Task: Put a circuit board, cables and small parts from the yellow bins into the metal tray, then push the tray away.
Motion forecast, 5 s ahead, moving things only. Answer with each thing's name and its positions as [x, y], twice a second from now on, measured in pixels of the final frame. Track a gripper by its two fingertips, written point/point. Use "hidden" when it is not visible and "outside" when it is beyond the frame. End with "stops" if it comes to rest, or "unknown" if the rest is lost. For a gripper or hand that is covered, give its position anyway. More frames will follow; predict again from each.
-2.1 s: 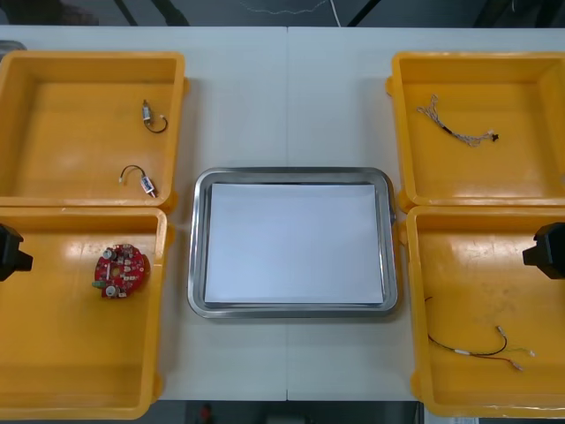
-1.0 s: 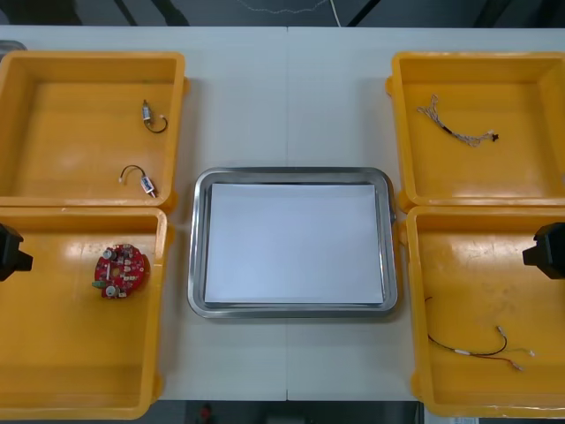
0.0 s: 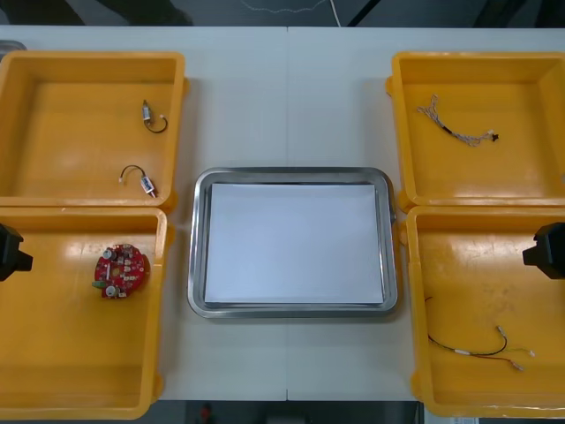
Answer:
robot's left gripper: [27, 266]/outside [27, 266]/outside [27, 266]/outside [27, 266]/outside [27, 270]/outside [46, 264]/[14, 262] [68, 266]/[44, 250] [99, 289]/[89, 261] [110, 304]/[104, 275] [116, 300]/[109, 272] [121, 303]/[116, 276]
robot's right gripper: [525, 259]/[560, 260] [525, 259]/[560, 260] [525, 259]/[560, 260] [525, 259]/[560, 260] [534, 278]/outside [548, 268]/outside [527, 284]/[557, 310] [489, 305]/[511, 336] [482, 333]/[503, 365] [463, 327]/[475, 359] [449, 328]/[459, 359]

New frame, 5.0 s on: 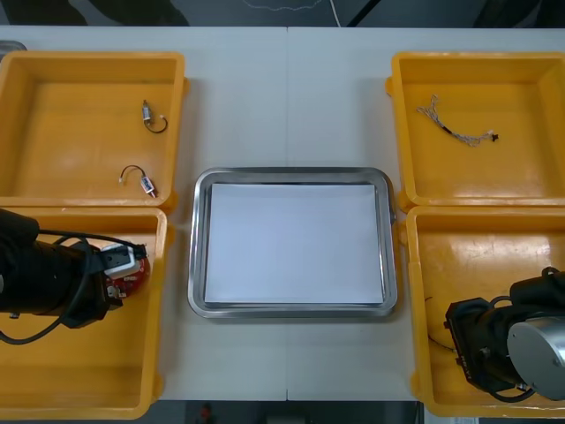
round red circuit board: [119, 271] [120, 271] [116, 269] [108, 266] [97, 264] [141, 257] hidden hidden hidden hidden hidden
red, black and yellow cable: [474, 345] [474, 345] [473, 344] [478, 339] [510, 325] [546, 272] [551, 265] [556, 259] [548, 255] [544, 251] [536, 248]
robot's left gripper: [121, 303]/[116, 276] [123, 305]/[118, 279] [119, 296]/[118, 288] [106, 290]/[105, 281] [105, 293]/[99, 286] [150, 284]/[144, 275] [229, 288]/[220, 282] [257, 284]/[248, 279] [261, 284]/[253, 279] [266, 290]/[249, 279] [269, 288]/[244, 273]
robot's right gripper: [449, 328]/[459, 359] [443, 332]/[453, 362] [447, 344]/[450, 353] [454, 345]/[454, 346] [513, 337]/[513, 337] outside outside outside outside [563, 246]/outside outside

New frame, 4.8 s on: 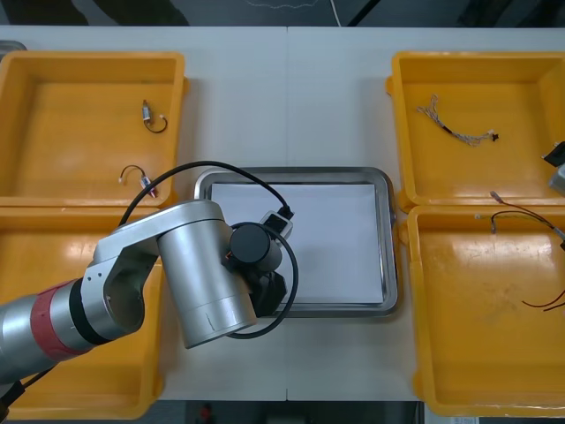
red, black and yellow cable: [542, 250] [527, 244] [441, 239] [393, 255] [362, 262] [340, 266] [325, 270] stops
robot's left gripper: [270, 291]/[245, 275] [261, 266]/[233, 252] [213, 205]/[181, 198] [156, 163]/[124, 164] [138, 144]/[108, 152] [122, 147]/[94, 159] [123, 159]/[97, 174] [135, 164]/[111, 178] [153, 170]/[130, 184] [163, 181]/[140, 194] [159, 187]/[151, 192]
robot's right gripper: outside [554, 238]/[555, 238] [458, 219]/[458, 219] [401, 236]/[401, 236] [367, 249]/[367, 248] [344, 253]/[344, 252] [333, 267]/[333, 267] [333, 272]/[332, 264] [337, 273]/[334, 244] [373, 230]/[376, 198] [405, 161]/[419, 128]

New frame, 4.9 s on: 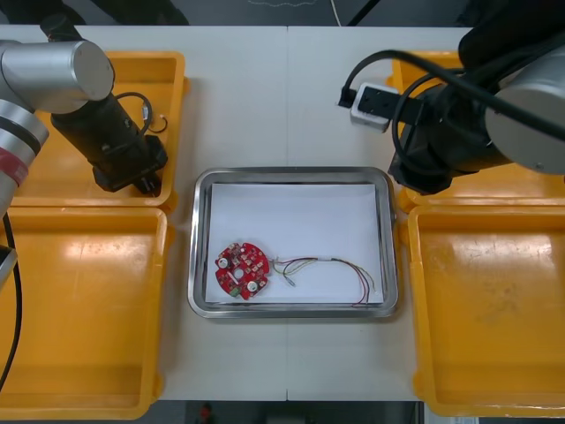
grey wire bundle: hidden hidden [454, 127] [454, 127] [454, 127] [454, 127] [454, 127] [453, 128] [453, 129] [462, 128] [499, 98]
small metal solenoid with black lead: [142, 181] [134, 164] [132, 145] [157, 113] [201, 142] [222, 187] [224, 201] stops
robot's left gripper: [159, 188]/[151, 192] [161, 185]/[153, 189] [135, 145]/[126, 149] [157, 114]/[147, 118] [217, 139]/[206, 140] [231, 199]/[222, 199] [233, 207]/[224, 207] [244, 208]/[217, 207] [243, 205]/[215, 203] [209, 162]/[179, 167] [160, 128]/[130, 137]
robot's right gripper: [393, 172]/[405, 139] [458, 142]/[481, 114] [509, 147]/[538, 130] [528, 155]/[552, 138] [501, 123]/[521, 104] [466, 130]/[481, 112] [442, 143]/[457, 126] [444, 148]/[459, 130] [448, 141]/[453, 135] [452, 139]/[452, 139] [511, 118]/[511, 118]

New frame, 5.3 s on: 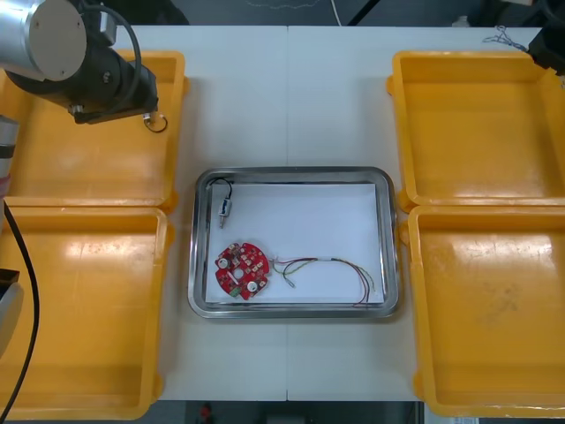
grey wire bundle: [533, 56] [460, 66] [382, 105] [344, 154] [323, 190] [320, 206] stops
small metal solenoid with black lead: [151, 117] [151, 117] [151, 117] [151, 117] [151, 117] [150, 118] [145, 118] [133, 116] [157, 126] [207, 152] [250, 199]
robot's left gripper: [152, 107]/[123, 114] [147, 96]/[120, 103] [147, 100]/[122, 106] [154, 108]/[129, 113] [157, 107]/[134, 112] [160, 110]/[138, 113] [151, 113]/[145, 114] [136, 114]/[129, 115] [133, 113]/[124, 113] [224, 153]/[216, 152] [256, 194]/[248, 192]
robot's right gripper: [541, 66]/[541, 66] [477, 72]/[477, 71] [393, 114]/[393, 114] [348, 165]/[348, 165] [325, 195]/[325, 195] [324, 214]/[324, 214] [334, 228]/[332, 201] [356, 224]/[357, 194] [401, 202]/[422, 180] [460, 202]/[492, 196] [527, 226]/[563, 228]

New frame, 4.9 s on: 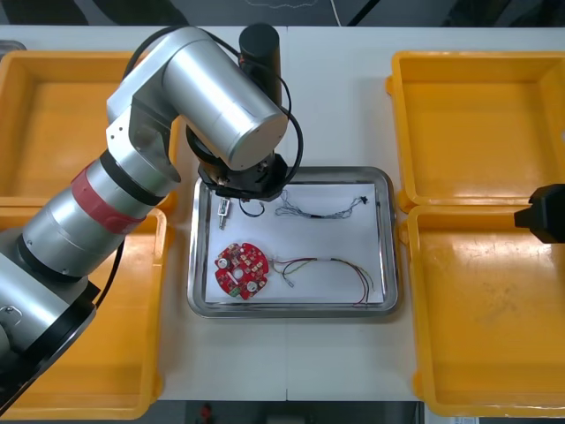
small metal solenoid with black lead: [250, 197] [252, 208] [253, 213] stops
robot's left gripper: [255, 191]/[247, 190] [257, 201]/[249, 200] [266, 206]/[239, 200] [250, 180]/[219, 177] [136, 159]/[103, 157] [70, 222]/[37, 220] [35, 259]/outside stops
robot's right gripper: [517, 221]/[552, 221] [540, 252]/outside [542, 256]/outside [535, 259]/outside [465, 246]/[495, 234] [366, 264]/[387, 238] [323, 300]/[327, 266] [307, 318]/[305, 285] [300, 327]/[299, 296] [301, 326]/[300, 302] [302, 311]/[301, 302]

